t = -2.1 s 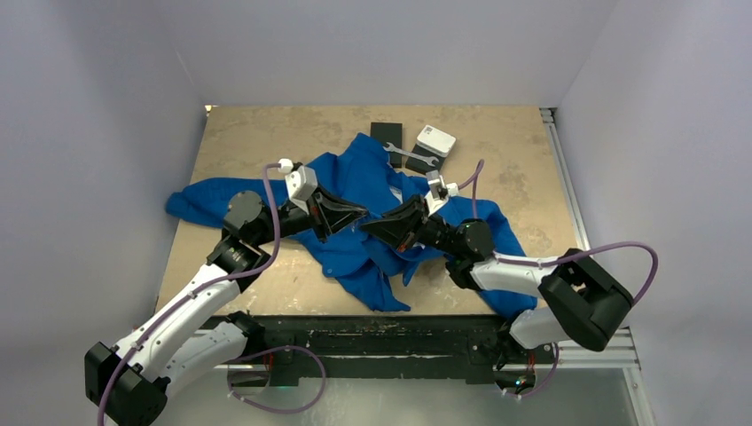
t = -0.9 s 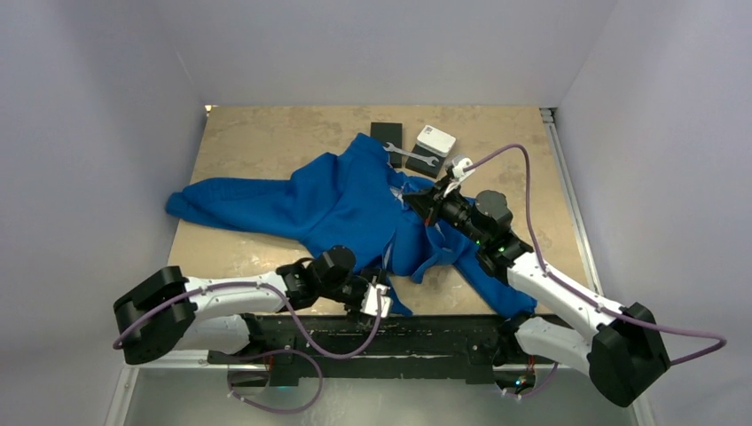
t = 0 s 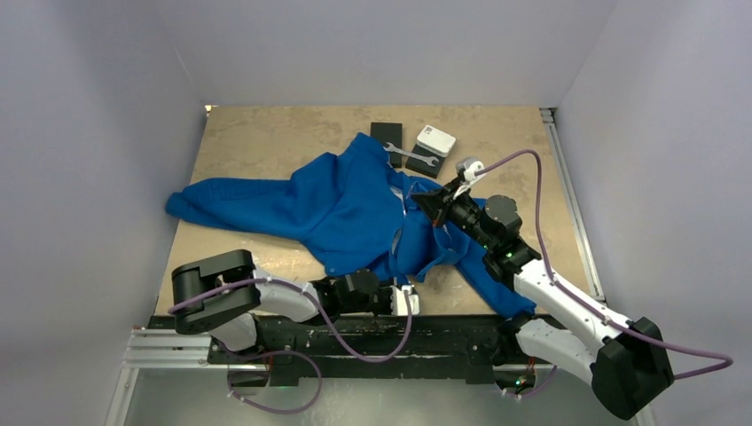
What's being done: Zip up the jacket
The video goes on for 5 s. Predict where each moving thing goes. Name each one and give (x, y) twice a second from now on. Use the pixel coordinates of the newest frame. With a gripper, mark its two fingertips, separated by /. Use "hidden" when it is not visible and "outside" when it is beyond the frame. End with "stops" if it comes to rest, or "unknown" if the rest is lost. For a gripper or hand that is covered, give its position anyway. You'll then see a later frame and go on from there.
blue jacket: (362, 220) (367, 217) (385, 215) (384, 218) (383, 219) (383, 219) (381, 218) (378, 218) stops
robot's left gripper: (408, 293)/(408, 295) (334, 189)/(334, 191) (332, 179)/(332, 181) (347, 196)/(347, 198) (351, 206)/(352, 208) (352, 200)/(353, 201) (350, 203)/(350, 205) (342, 185)/(342, 186) (328, 207)/(328, 209) (330, 192)/(330, 193) (336, 200)/(337, 202)
robot's right gripper: (414, 192)/(415, 192) (410, 190)/(411, 189) (386, 204)/(386, 203) (382, 211)/(382, 210) (380, 220)/(379, 218) (380, 215)/(380, 214) (377, 214)/(376, 213) (378, 216)/(378, 215) (381, 217)/(380, 216) (365, 211)/(365, 210) (360, 213)/(360, 212)

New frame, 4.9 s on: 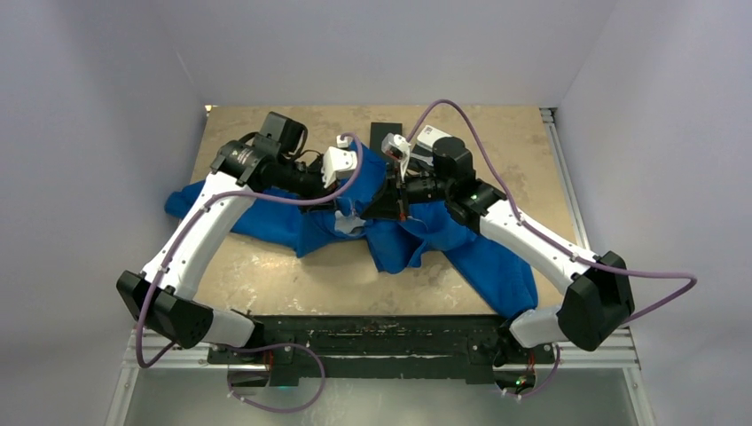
robot's left gripper: (337, 206)/(337, 207) (335, 192)/(336, 194) (336, 193)/(336, 194) (335, 187)/(335, 189) (324, 181)/(324, 183) (322, 185)/(323, 186) (320, 184)/(320, 186) (320, 187)/(321, 189) (321, 197)/(322, 199) stops
robot's right gripper: (360, 213)/(360, 212) (359, 213)/(359, 212) (364, 220)/(364, 219) (365, 217)/(365, 216) (362, 213)/(362, 212) (353, 190)/(352, 188) (353, 212)/(353, 211) stops

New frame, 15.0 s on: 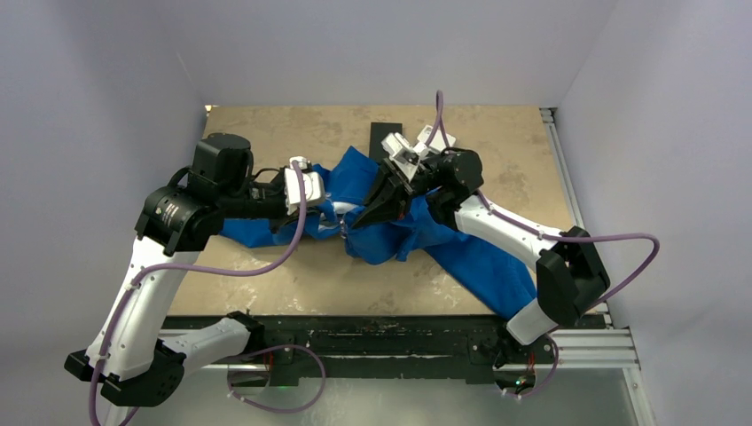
blue jacket: (383, 224) (382, 224) (383, 226) (385, 226) (387, 221) (387, 224) (385, 233) (383, 241) (380, 249) (377, 263) (380, 264)
robot's left gripper: (321, 208)/(321, 210) (321, 208)/(321, 210) (311, 218)/(312, 220) (328, 197)/(328, 199) (322, 197)/(323, 199) (318, 190)/(319, 192) (304, 154)/(306, 156) (305, 173)/(306, 175) (309, 177)/(310, 179) (321, 174)/(321, 176) (320, 197)/(320, 199)
robot's right gripper: (349, 224)/(348, 222) (342, 220)/(341, 219) (351, 231)/(350, 230) (359, 237)/(358, 236) (354, 165)/(354, 164) (402, 166)/(404, 165) (368, 216)/(370, 215) (381, 344)/(382, 343) (395, 148)/(396, 147) (368, 228)/(368, 227) (353, 227)/(352, 226)

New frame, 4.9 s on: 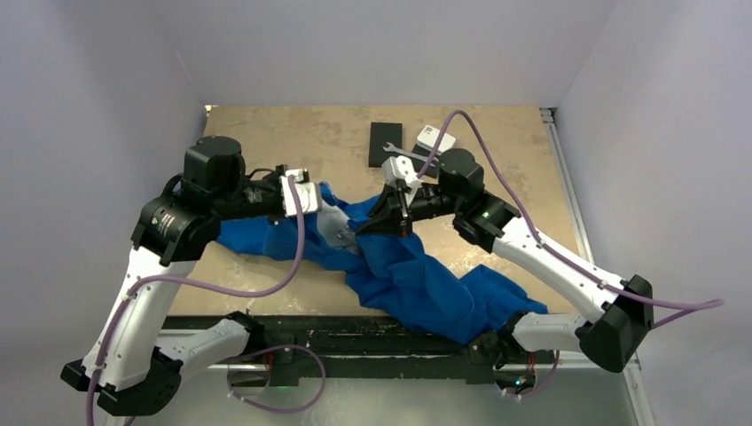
robot's left gripper: (319, 192)/(319, 194) (324, 197)/(325, 199) (321, 204)/(322, 206) stops

